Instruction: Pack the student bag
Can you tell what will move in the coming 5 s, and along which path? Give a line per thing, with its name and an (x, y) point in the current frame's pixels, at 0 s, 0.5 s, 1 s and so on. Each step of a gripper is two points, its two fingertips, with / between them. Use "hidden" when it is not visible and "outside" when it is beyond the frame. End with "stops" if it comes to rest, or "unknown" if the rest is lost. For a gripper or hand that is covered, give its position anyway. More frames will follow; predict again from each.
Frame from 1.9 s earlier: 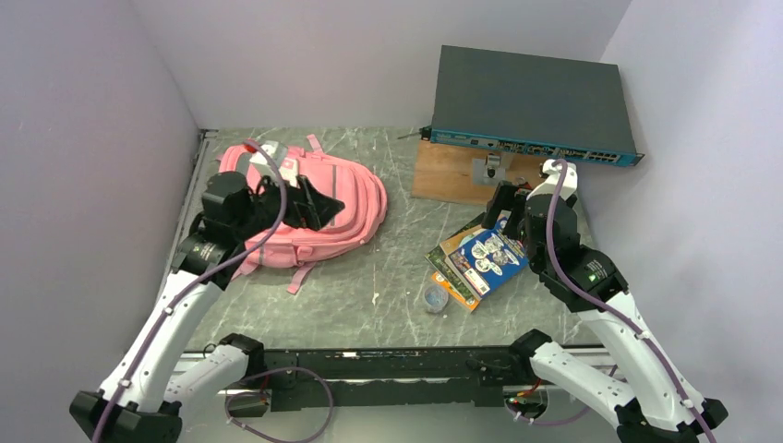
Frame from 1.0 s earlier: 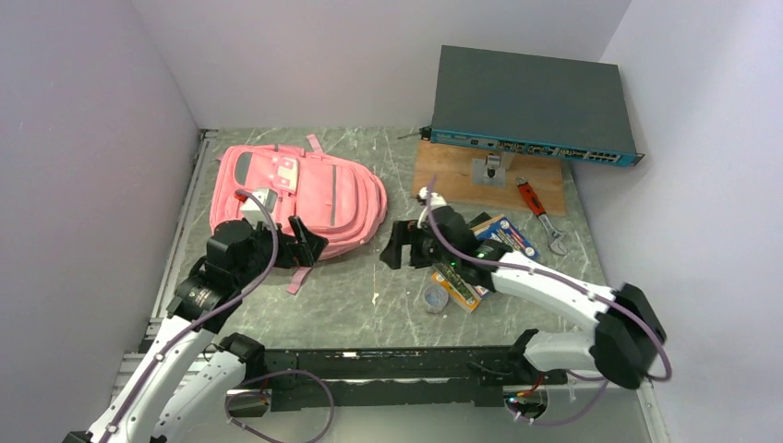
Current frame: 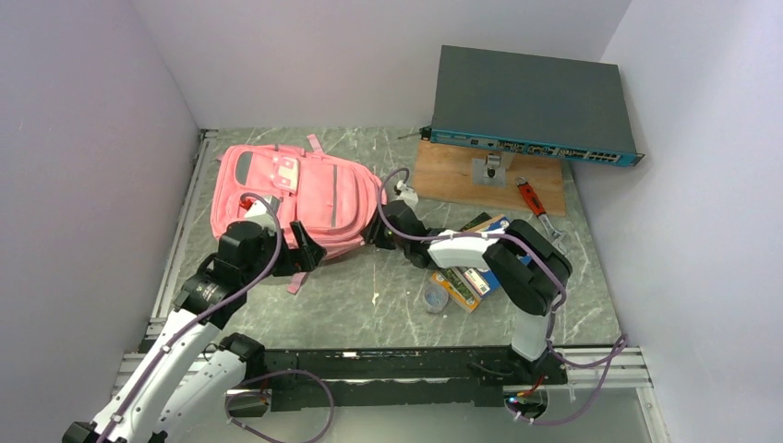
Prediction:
pink backpack: (297, 206) (286, 212) (285, 215) (283, 217) (292, 221) (303, 223) stops
robot's left gripper: (294, 254)/(324, 250) (290, 262)/(320, 251) (280, 273)/(309, 258) (272, 269)/(296, 257) (262, 263)/(288, 253) (268, 255)/(300, 242) (283, 260)/(312, 248) (278, 243)/(309, 232) (289, 244)/(318, 237) (309, 264)/(335, 257) (300, 265)/(329, 257)
robot's right gripper: (363, 232)/(373, 234) (343, 265)/(344, 265) (369, 247)/(389, 245) (365, 245)/(376, 245) (350, 288)/(355, 286) (365, 256)/(380, 253) (356, 267)/(364, 266) (341, 283)/(356, 278) (373, 250)/(388, 241) (362, 258)/(367, 243) (352, 251)/(353, 231)

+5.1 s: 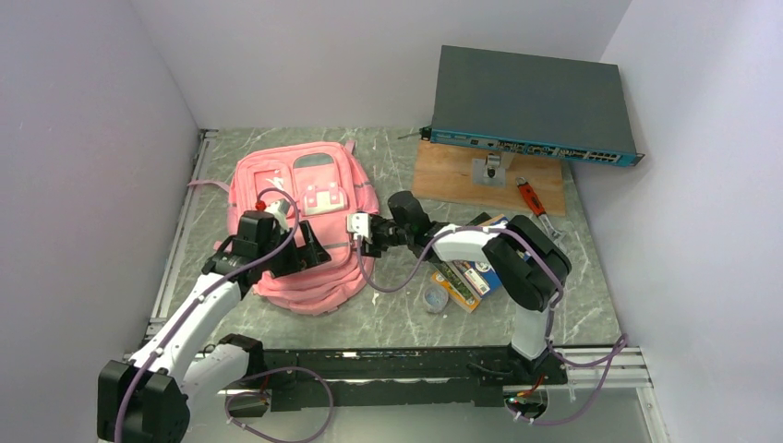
robot's left gripper: (301, 266)/(329, 258) (303, 268)/(331, 259) (303, 266)/(331, 257) (287, 259)/(317, 251) (291, 269)/(321, 261) (294, 265)/(323, 257) (292, 261)/(321, 253) (279, 259)/(308, 247) (254, 257)/(281, 239) (267, 262)/(291, 245) (298, 263)/(314, 251)
robot's right gripper: (351, 250)/(351, 231) (350, 254)/(346, 233) (362, 274)/(360, 255) (350, 253)/(351, 219) (351, 260)/(347, 236) (351, 265)/(349, 252) (341, 279)/(343, 266) (340, 278)/(343, 265) (341, 266)/(341, 265) (354, 264)/(354, 264) (347, 278)/(348, 278)

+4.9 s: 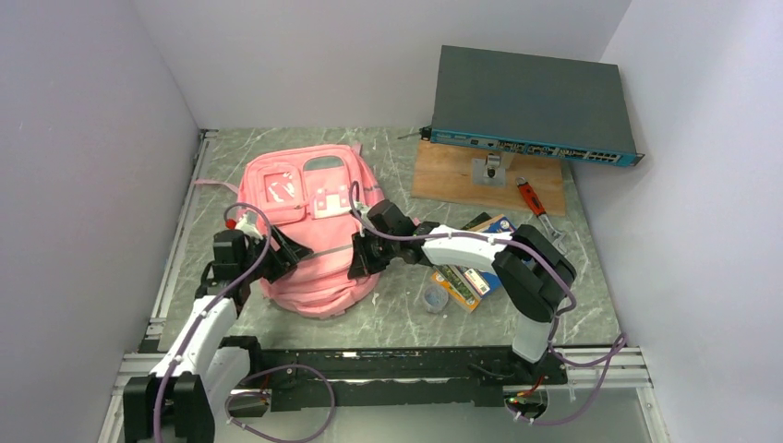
pink backpack: (312, 229) (328, 228) (327, 228) (326, 228) (328, 229) (333, 230) (347, 225) (352, 223) (350, 224) stops
robot's left gripper: (296, 264)/(312, 251) (300, 254)/(322, 243) (311, 267)/(334, 263) (327, 266)/(355, 266) (337, 275)/(355, 276) (345, 277)/(354, 277) (324, 275)/(325, 274) (298, 259)/(299, 259) (293, 259)/(294, 259) (298, 264)/(299, 264) (299, 265)/(300, 265)
robot's right gripper: (349, 277)/(349, 277) (339, 275)/(353, 274) (356, 251)/(376, 256) (359, 253)/(372, 259) (364, 254)/(364, 254) (367, 252)/(368, 252) (386, 243)/(387, 244) (388, 241)/(389, 242) (378, 241)/(393, 242) (345, 290)/(355, 265) (333, 269)/(339, 252)

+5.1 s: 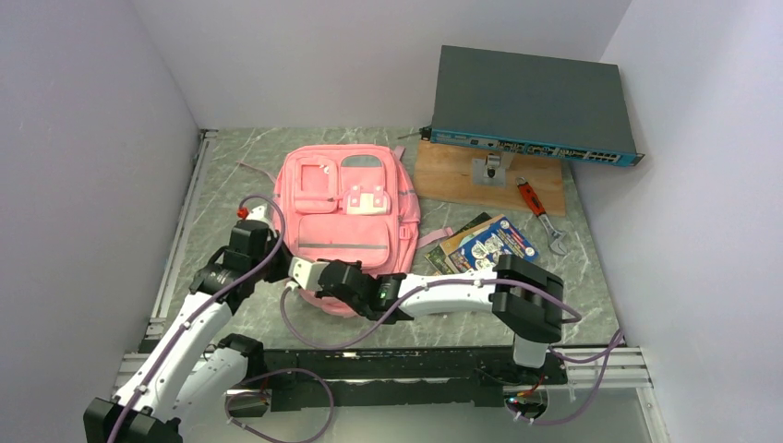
pink backpack: (347, 228) (350, 232) (351, 231) (355, 221) (356, 219) (356, 219) (354, 219) (353, 218) (351, 213) (342, 211) (339, 209)
robot's left gripper: (299, 264)/(299, 264) (298, 261)/(299, 261) (268, 254)/(302, 243) (294, 248)/(324, 243) (332, 236)/(362, 248) (348, 215)/(377, 236) (349, 231)/(374, 257) (346, 238)/(361, 256) (351, 242)/(351, 242) (339, 231)/(339, 231) (337, 232)/(337, 232)
robot's right gripper: (335, 265)/(336, 260) (344, 264)/(345, 263) (347, 267)/(348, 266) (358, 250)/(374, 236) (392, 256)/(405, 261) (393, 244)/(402, 251) (397, 246)/(398, 246) (393, 239)/(394, 240) (390, 232)/(390, 232) (380, 217)/(394, 220) (401, 225)/(429, 224)

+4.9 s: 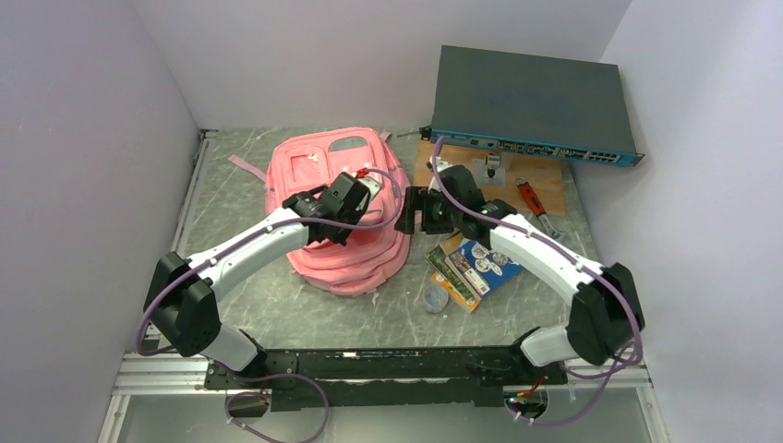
robot's right gripper: (397, 226)/(423, 225) (401, 284)/(431, 273) (419, 306)/(452, 295) (425, 300)/(446, 295) (413, 287)/(435, 281) (380, 255)/(401, 249) (356, 237)/(375, 235) (341, 230)/(360, 227) (337, 232)/(367, 227) (343, 237)/(356, 234) (340, 239)/(346, 237)

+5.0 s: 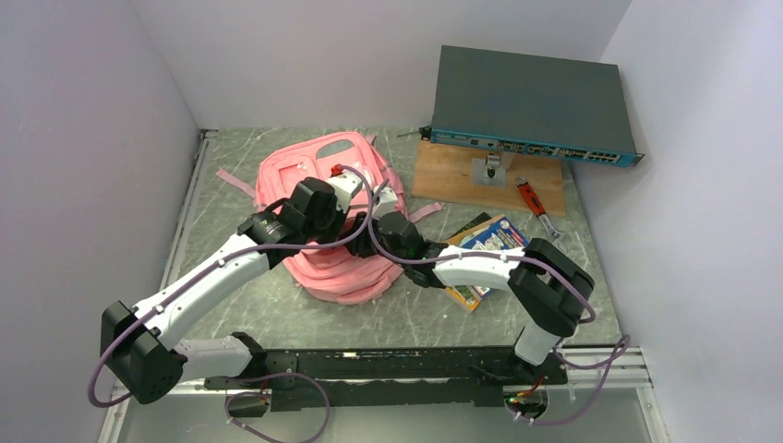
robot's left gripper: (338, 229)/(338, 229) (341, 227)/(341, 227) (347, 234)/(347, 234) (350, 237)/(350, 237) (340, 226)/(365, 242) (289, 248)/(309, 243) (293, 258)/(302, 250) (295, 256)/(303, 247) (303, 254)/(307, 251) (319, 259)/(321, 258) (327, 266)/(339, 255)
robot's right gripper: (340, 236)/(347, 235) (351, 225)/(364, 224) (377, 230)/(398, 231) (362, 215)/(381, 225) (369, 226)/(371, 228) (378, 230)/(381, 231) (379, 229)/(382, 231) (379, 229)/(382, 231) (381, 228)/(383, 229) (386, 229)/(389, 229) (390, 226)/(394, 226)

